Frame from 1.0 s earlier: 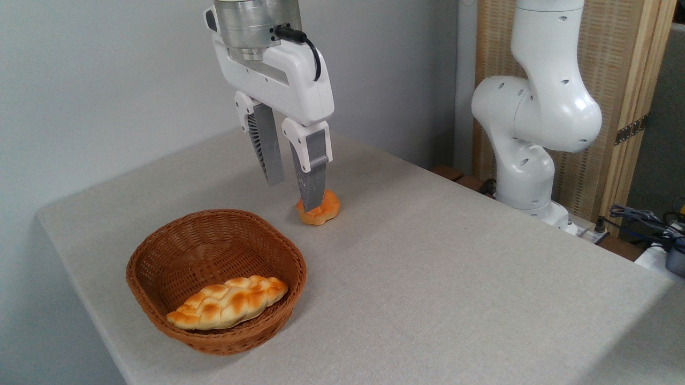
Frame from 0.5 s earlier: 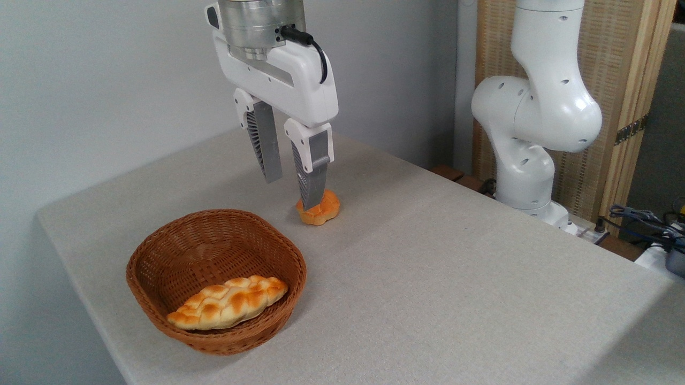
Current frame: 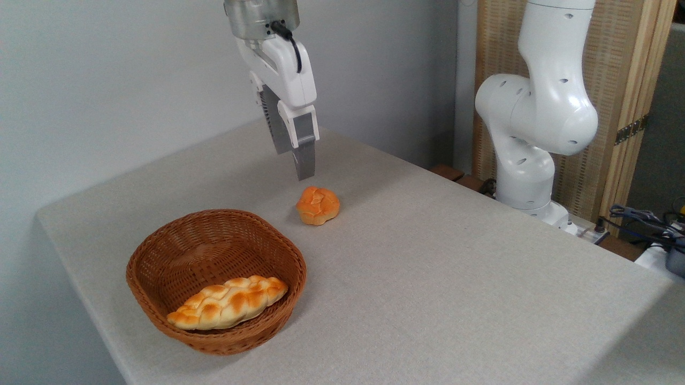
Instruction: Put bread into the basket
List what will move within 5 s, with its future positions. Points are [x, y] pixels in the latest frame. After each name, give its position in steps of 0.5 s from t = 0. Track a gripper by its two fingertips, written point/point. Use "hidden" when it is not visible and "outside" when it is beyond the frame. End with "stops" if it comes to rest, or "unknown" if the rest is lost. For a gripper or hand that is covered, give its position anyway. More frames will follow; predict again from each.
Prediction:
round orange bread roll: [318, 206] [318, 206] [317, 205] [316, 204] [315, 203] [255, 198] [222, 213] [210, 229] [216, 237] stops
robot gripper: [306, 178]/[285, 152] [301, 196]/[301, 178] [304, 197]/[304, 182] [306, 199]/[307, 187] [309, 200]/[310, 191] [250, 193]/[253, 184] [217, 208]/[222, 198] [195, 222]/[204, 205] [226, 210]/[224, 181] [289, 188]/[264, 157] [298, 191]/[267, 163]

